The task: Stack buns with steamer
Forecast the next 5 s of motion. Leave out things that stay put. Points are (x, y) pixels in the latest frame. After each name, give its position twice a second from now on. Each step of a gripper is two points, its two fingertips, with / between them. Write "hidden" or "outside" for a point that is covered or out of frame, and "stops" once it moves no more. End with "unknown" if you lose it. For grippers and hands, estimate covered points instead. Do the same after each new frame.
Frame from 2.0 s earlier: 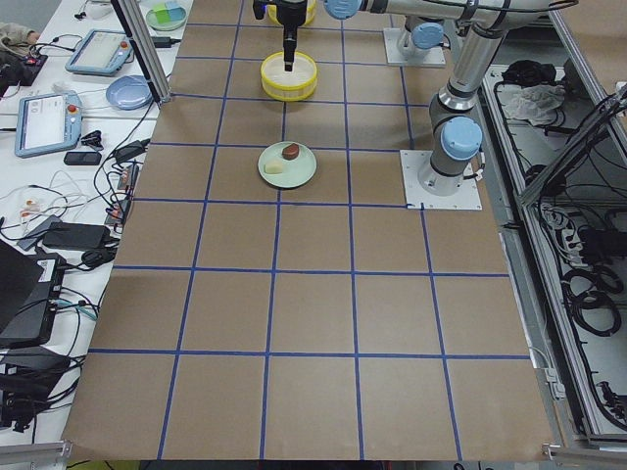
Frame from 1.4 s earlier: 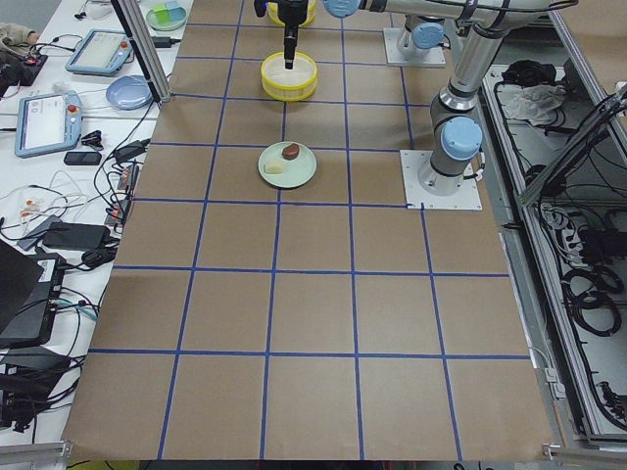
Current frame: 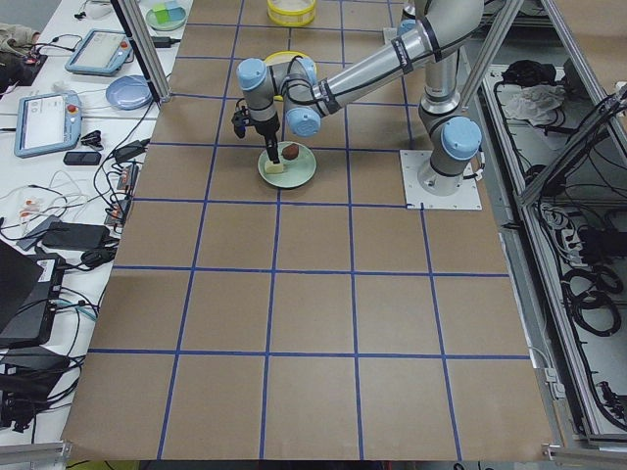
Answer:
pale yellow bun: (274, 167) (274, 167) (274, 167) (271, 165) (258, 148) (261, 113) (274, 92) (287, 72) (295, 69) stops
robot's left gripper: (277, 163)/(275, 143) (275, 171)/(272, 151) (279, 175)/(276, 157) (277, 171)/(276, 164) (263, 152)/(263, 150) (262, 109)/(262, 107) (275, 70)/(275, 69) (290, 67)/(290, 66) (295, 74)/(295, 71) (298, 79)/(297, 64) (298, 77)/(297, 61)
robot's right gripper: outside outside outside outside outside outside outside outside (285, 2)/(285, 1) stops

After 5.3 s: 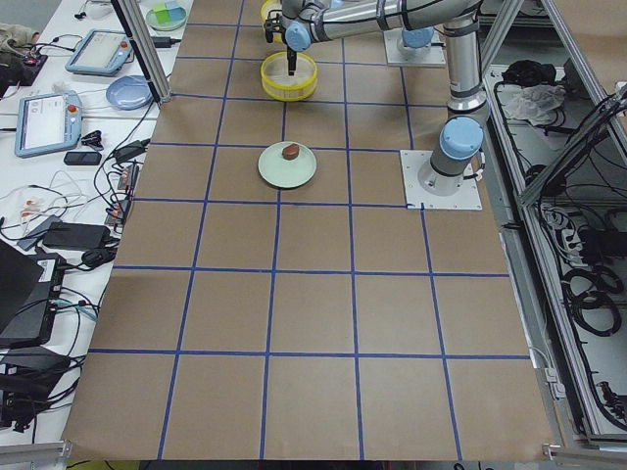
brown bun: (291, 152) (291, 152) (291, 152) (291, 152) (291, 152) (291, 152) (291, 152) (291, 152) (291, 152) (289, 150) (276, 123)
yellow steamer tier: (286, 16) (287, 27) (287, 38) (287, 50) (289, 56) stops
robot's left gripper: (292, 76)/(291, 60) (278, 98)/(277, 81) (280, 132)/(278, 113) (280, 153)/(279, 134) (283, 157)/(280, 138) (281, 156)/(277, 137) (278, 151)/(274, 131) (289, 156)/(284, 136) (296, 160)/(291, 143) (291, 153)/(290, 149) (276, 132)/(276, 129)
robot's right gripper: (285, 6)/(284, 5) (284, 16)/(284, 15) (286, 33)/(286, 32) (285, 44)/(285, 42) (288, 48)/(288, 47) (288, 49)/(287, 47) (285, 48)/(285, 46) (285, 48)/(285, 47) (282, 38)/(281, 26) outside outside

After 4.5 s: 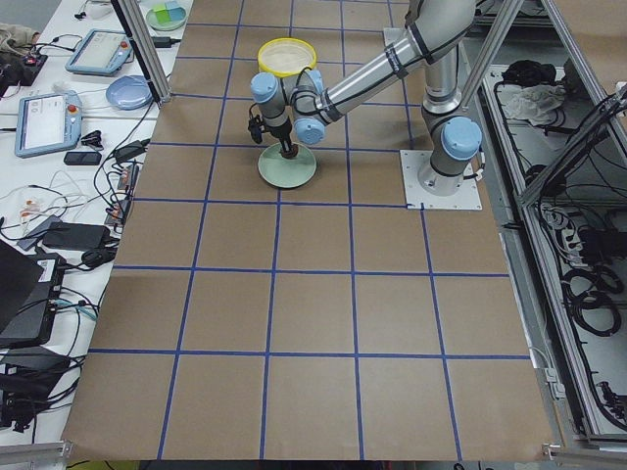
brown bun: (289, 151) (276, 124) (276, 91) (284, 55) (281, 52) (277, 52) (272, 52) stops
robot's left gripper: (291, 153)/(290, 149) (277, 133)/(276, 130) (275, 79)/(275, 77) (287, 55)/(287, 53) (288, 59)/(287, 55) (290, 63)/(285, 46) (284, 62)/(280, 43) (275, 78)/(274, 59) (280, 79)/(278, 60) (282, 72)/(281, 54) (286, 69)/(285, 51)

